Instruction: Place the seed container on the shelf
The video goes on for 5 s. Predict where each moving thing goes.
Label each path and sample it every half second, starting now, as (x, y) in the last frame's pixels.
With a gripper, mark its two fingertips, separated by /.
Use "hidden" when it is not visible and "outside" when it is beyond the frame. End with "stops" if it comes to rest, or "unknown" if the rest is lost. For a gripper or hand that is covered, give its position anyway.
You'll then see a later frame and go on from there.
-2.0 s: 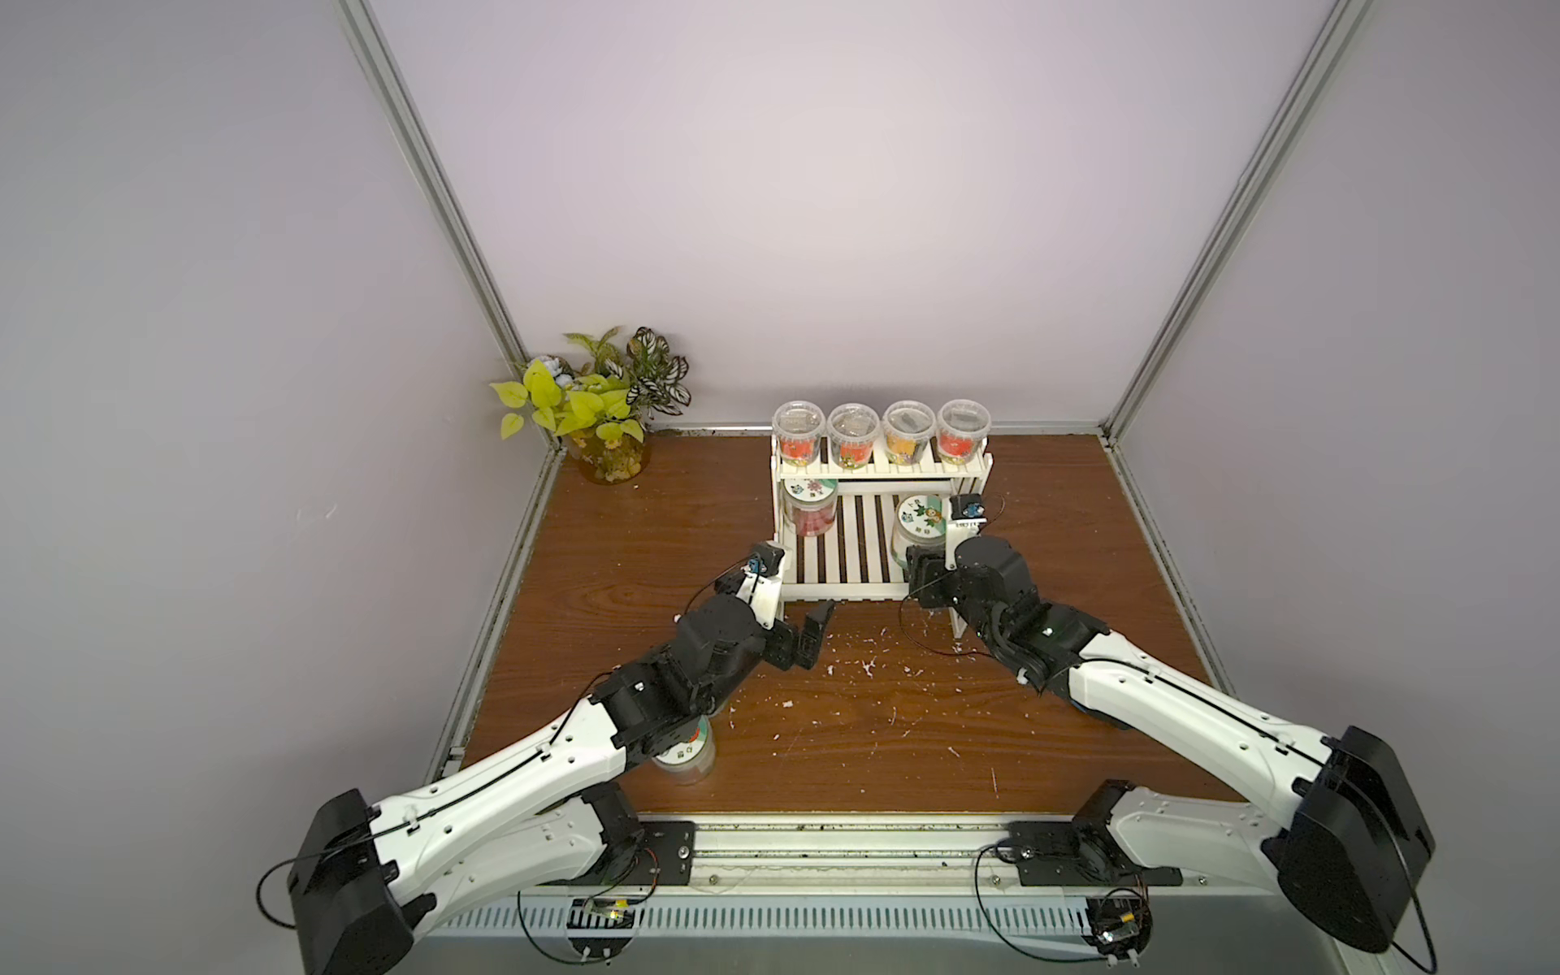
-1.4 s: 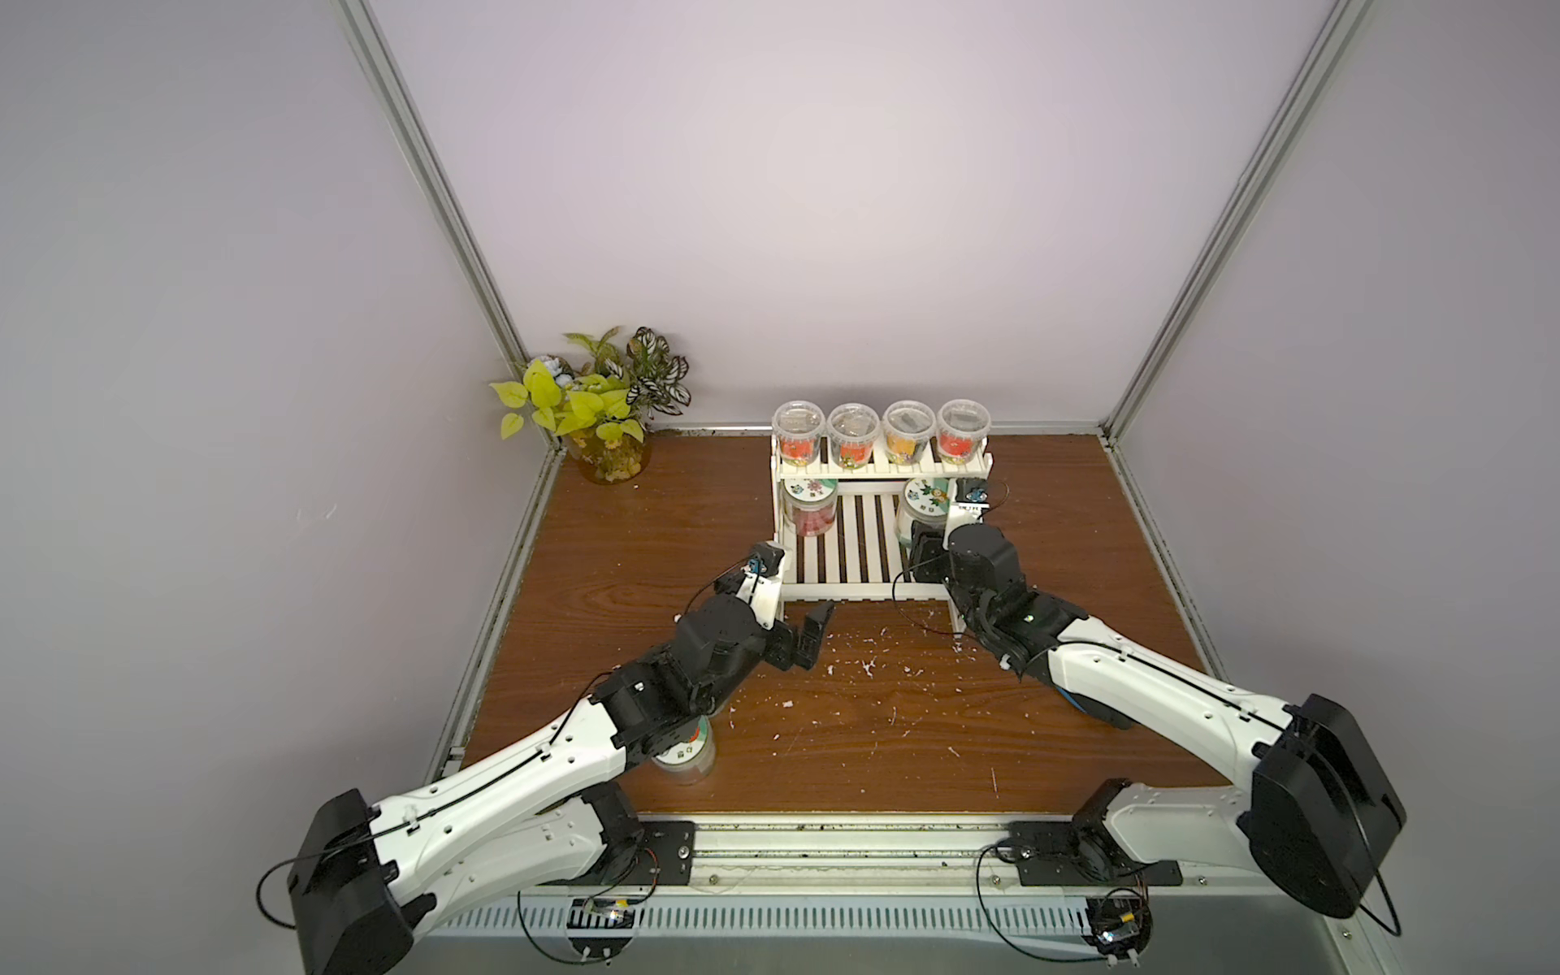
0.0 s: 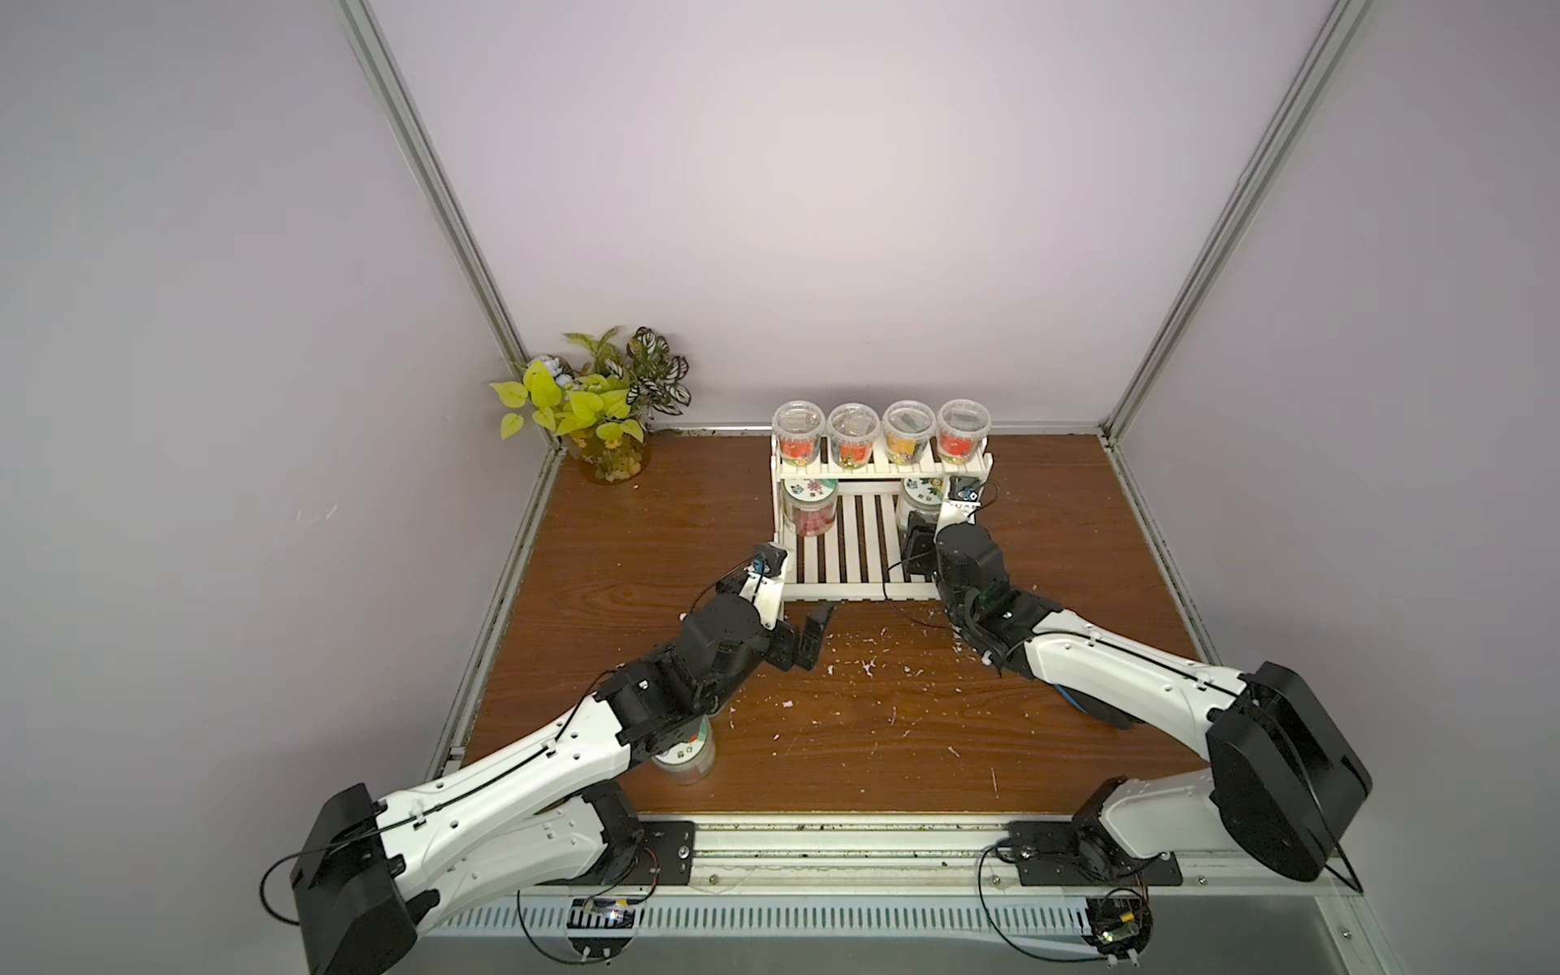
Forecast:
robot's left gripper: (771, 577)/(830, 604) (771, 578)/(830, 604) (771, 578)/(830, 604) (772, 579)/(831, 605) (772, 580)/(831, 606) (742, 578)/(804, 595) (659, 598)/(720, 583) (657, 633)/(717, 615) (665, 660)/(726, 647) (670, 675)/(732, 667) (679, 673)/(731, 667)
robot's right gripper: (911, 514)/(948, 516) (910, 517)/(947, 518) (910, 516)/(947, 518) (910, 516)/(947, 518) (909, 518)/(945, 519) (921, 532)/(961, 528) (867, 576)/(895, 545) (800, 662)/(821, 619) (794, 666)/(816, 625) (778, 688)/(800, 646) (772, 702)/(797, 654)

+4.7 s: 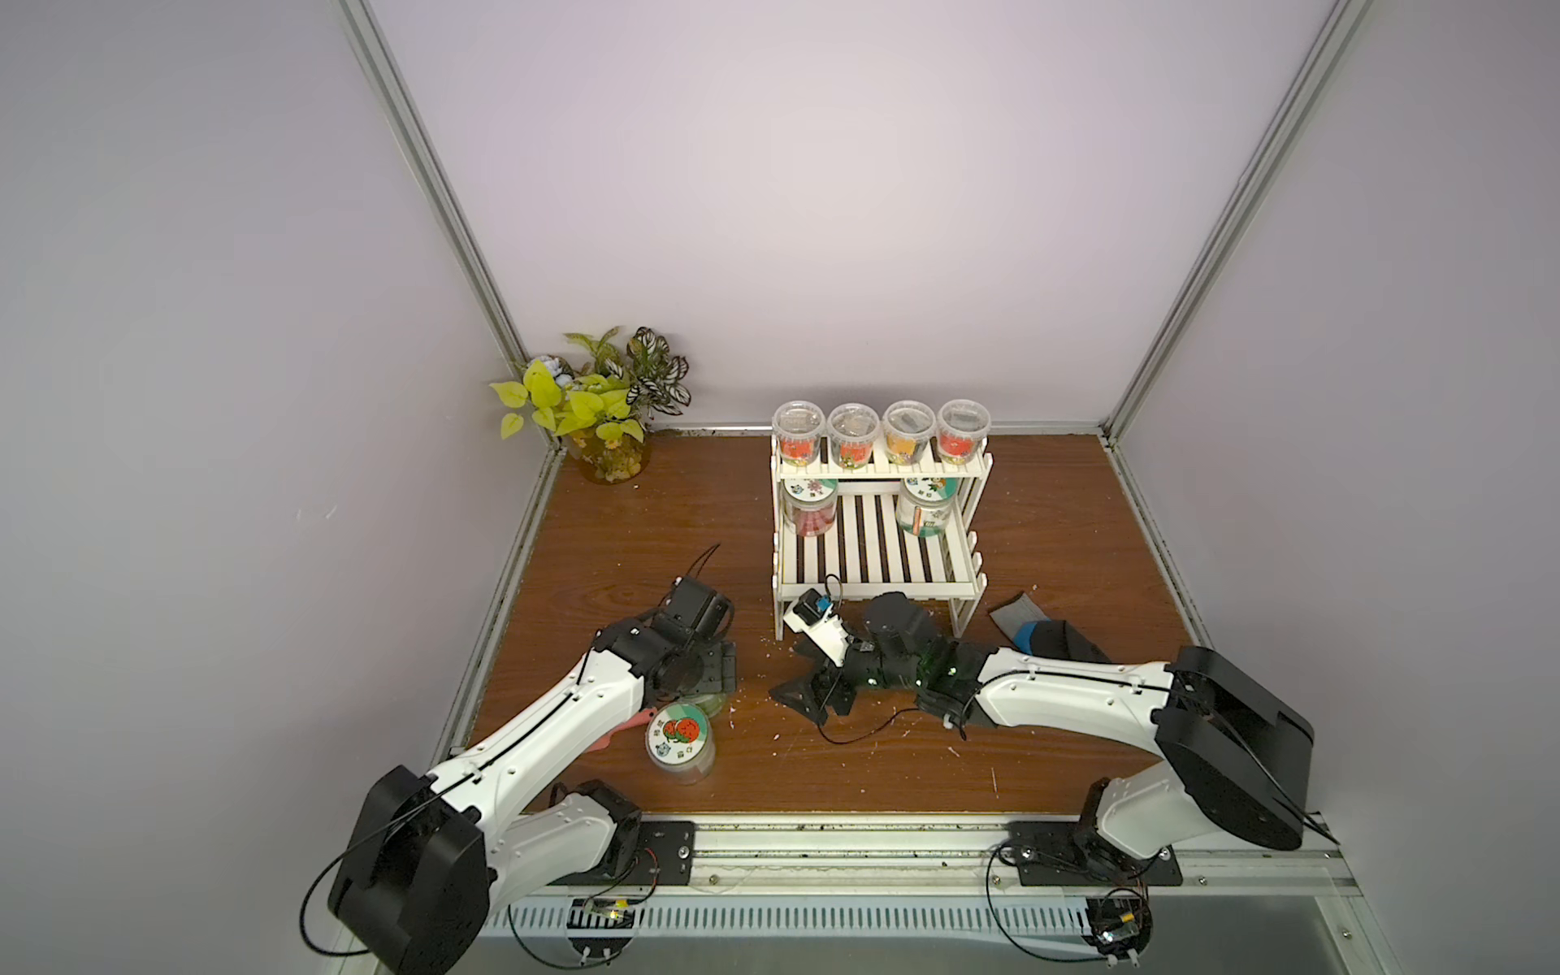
seed jar with green leaf-print lid: (700, 678) (715, 652) (743, 634) (781, 634) (807, 641) (807, 643) (807, 643) (821, 617) (836, 592) (851, 565) (839, 558)
robot's left gripper: (674, 677)/(729, 669) (682, 663)/(735, 658) (712, 609)/(762, 627) (785, 605)/(815, 653) (801, 609)/(823, 664) (803, 613)/(822, 671) (800, 607)/(823, 672) (784, 572)/(826, 631) (744, 566)/(800, 593) (726, 590)/(782, 597) (731, 595)/(787, 603)
robot's right gripper: (772, 695)/(794, 653) (775, 704)/(800, 653) (801, 694)/(824, 629) (821, 684)/(838, 612) (812, 688)/(822, 615) (803, 692)/(810, 618) (800, 686)/(805, 623) (818, 683)/(831, 625) (835, 629)/(867, 585) (831, 595)/(870, 562) (816, 581)/(856, 550)

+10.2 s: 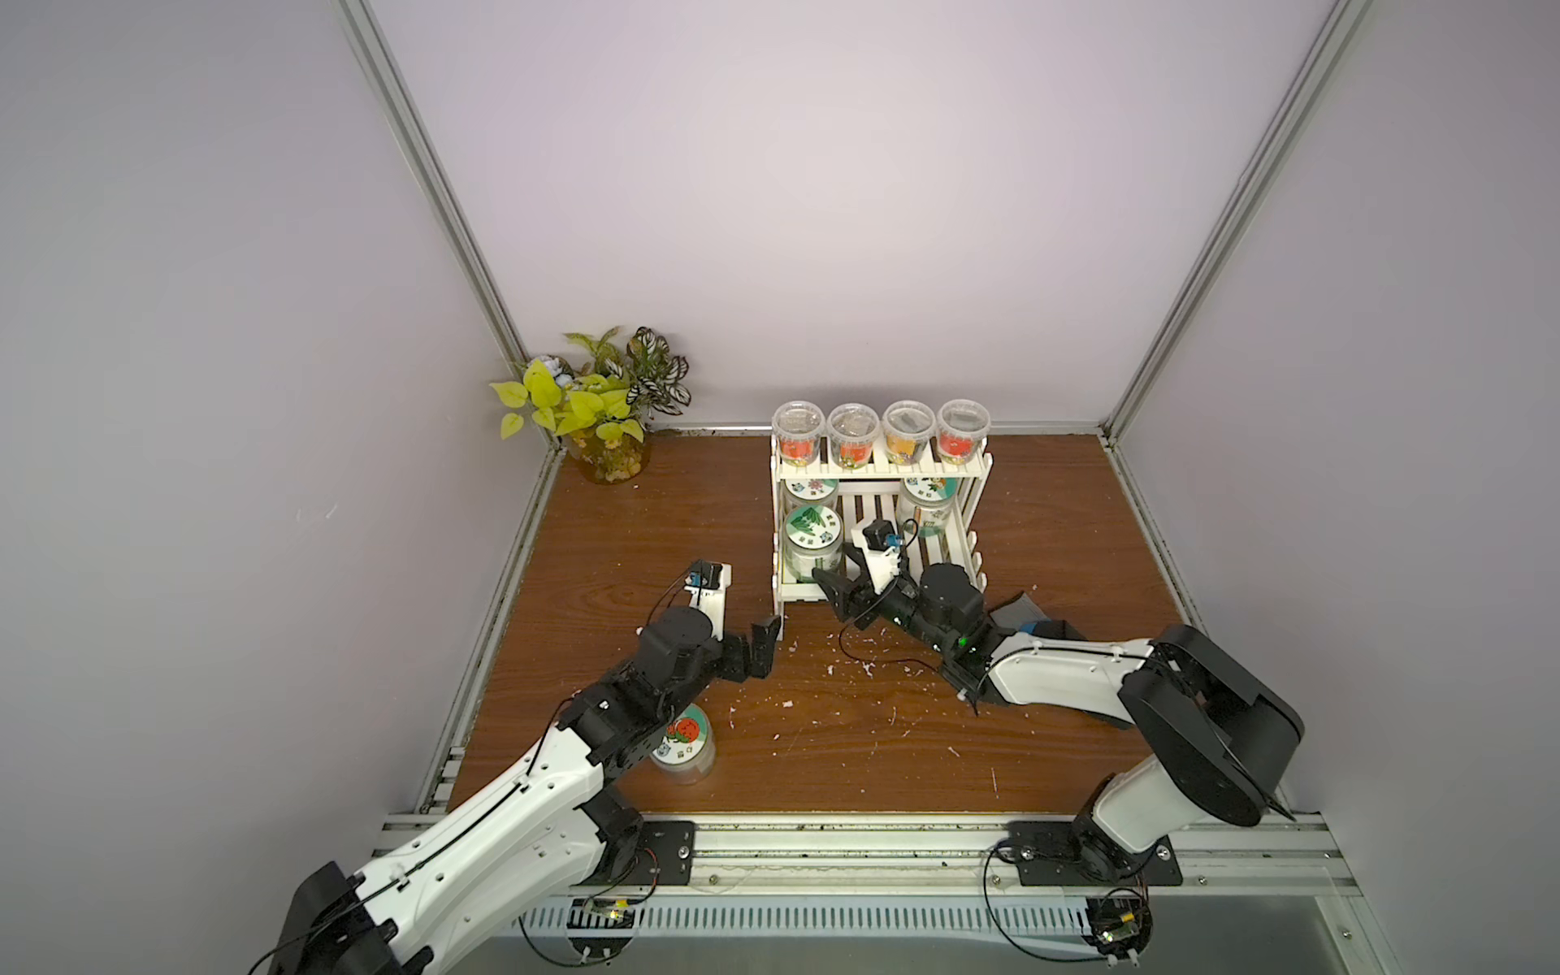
seed jar with red tomato-print lid: (680, 739) (680, 739) (680, 739) (680, 739) (680, 739) (680, 739) (684, 740) (717, 719) (775, 678) (819, 661) (829, 665)
robot's left gripper: (721, 610)/(778, 619) (719, 615)/(776, 623) (703, 633)/(761, 627) (667, 689)/(732, 676) (645, 726)/(713, 715) (647, 734)/(716, 728) (655, 741)/(718, 740) (680, 716)/(737, 720) (764, 646)/(814, 674) (804, 629)/(837, 678) (816, 636)/(840, 691)
robot's right gripper: (816, 572)/(844, 548) (815, 575)/(843, 550) (833, 596)/(863, 564) (827, 655)/(851, 609) (805, 742)/(813, 686) (780, 782)/(785, 715) (776, 777)/(783, 710) (785, 755)/(800, 687) (841, 699)/(862, 636) (854, 715)/(865, 647) (842, 707)/(849, 640)

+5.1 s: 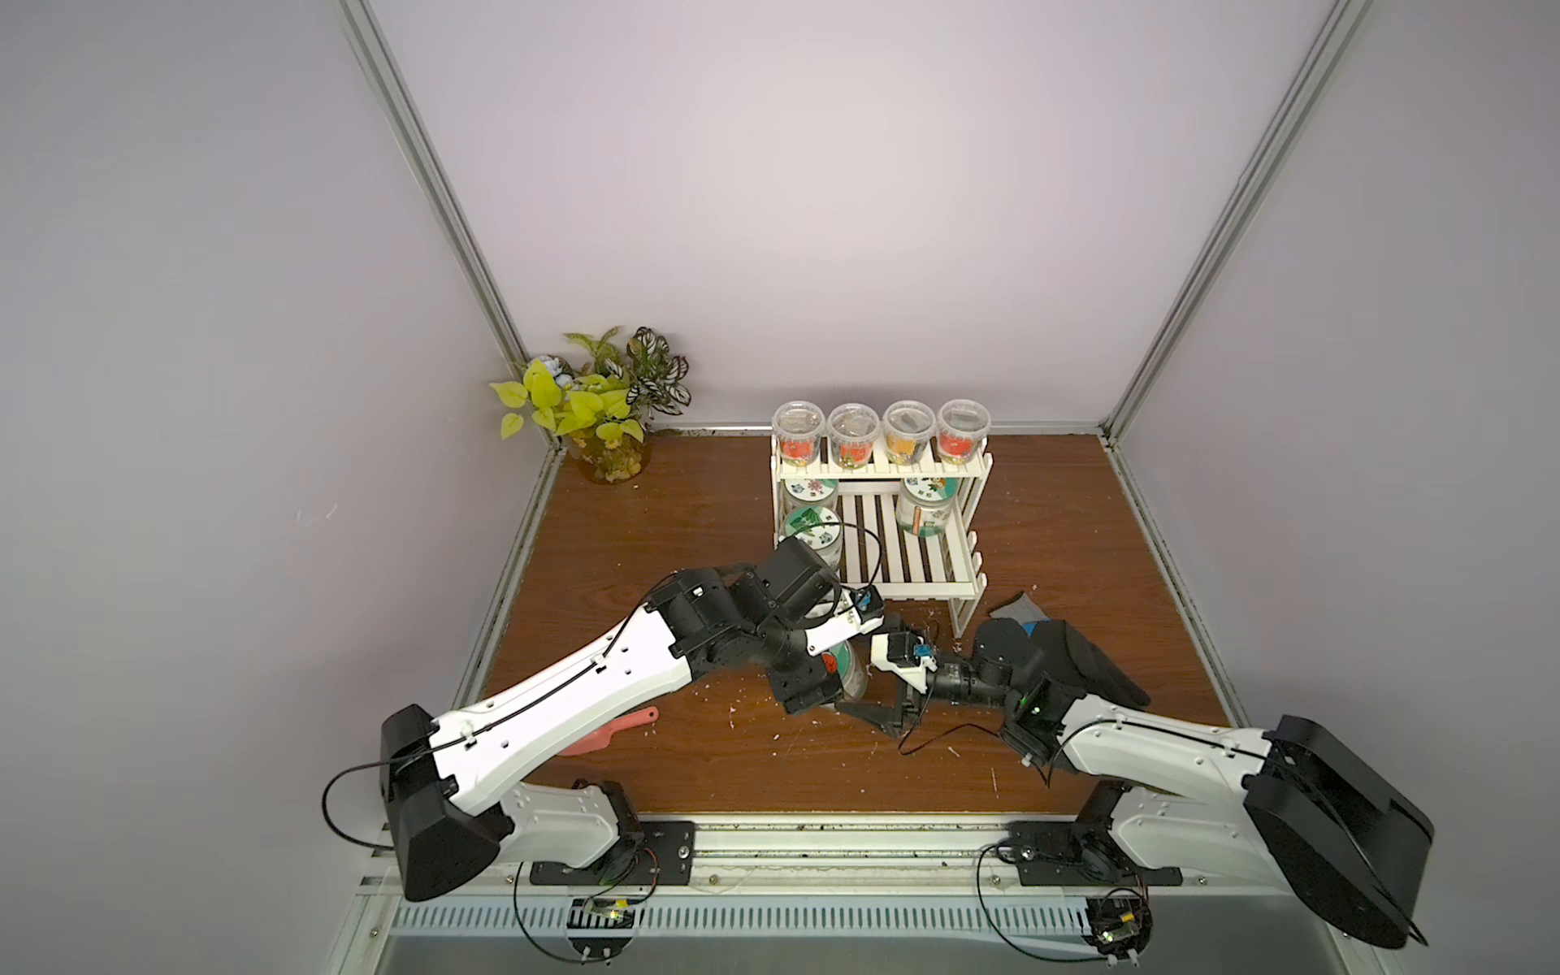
seed jar with red tomato-print lid: (831, 665) (829, 663) (827, 661) (826, 659) (826, 656) (833, 651) (885, 619) (920, 593) (928, 577) (936, 561) (941, 551)
robot's left gripper: (817, 637)/(842, 692) (818, 636)/(843, 693) (803, 624)/(841, 685) (812, 633)/(843, 682) (812, 631)/(842, 680) (814, 621)/(851, 682) (823, 584)/(868, 640) (816, 586)/(864, 624) (831, 595)/(879, 625) stops
robot's right gripper: (839, 707)/(845, 639) (832, 704)/(835, 644) (834, 701)/(837, 645) (835, 699)/(839, 640) (830, 698)/(835, 635) (829, 692)/(835, 635) (876, 666)/(900, 616) (912, 599)/(950, 572) (922, 580)/(967, 565) (916, 573)/(964, 558) (918, 562)/(973, 547)

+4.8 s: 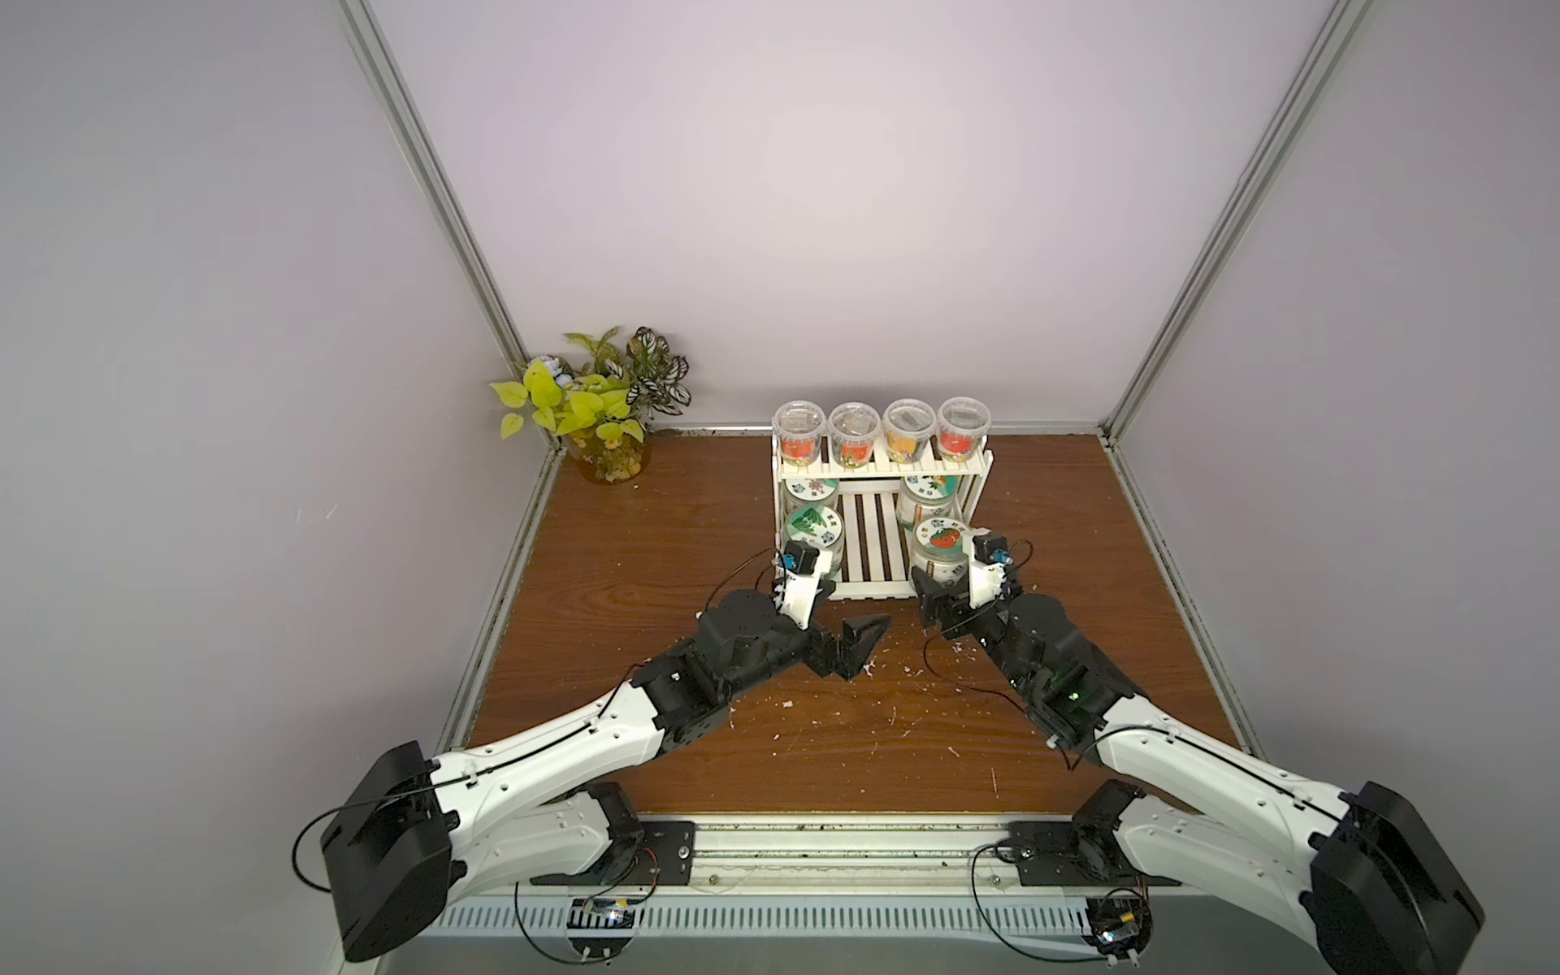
robot's left gripper: (839, 589)/(886, 619) (842, 591)/(890, 621) (843, 591)/(891, 621) (843, 591)/(890, 621) (842, 592)/(890, 621) (842, 593)/(890, 623) (843, 595)/(891, 624) (845, 595)/(893, 624) (849, 597)/(897, 625) (846, 594)/(895, 623) (770, 554)/(829, 578)
robot's right gripper: (915, 569)/(968, 554) (924, 571)/(978, 557) (929, 570)/(972, 561) (929, 562)/(969, 556) (928, 553)/(968, 547) (926, 554)/(966, 548) (926, 562)/(966, 555) (923, 558)/(963, 551) (922, 562)/(962, 554) (946, 562)/(993, 553) (1029, 543)/(1103, 551)

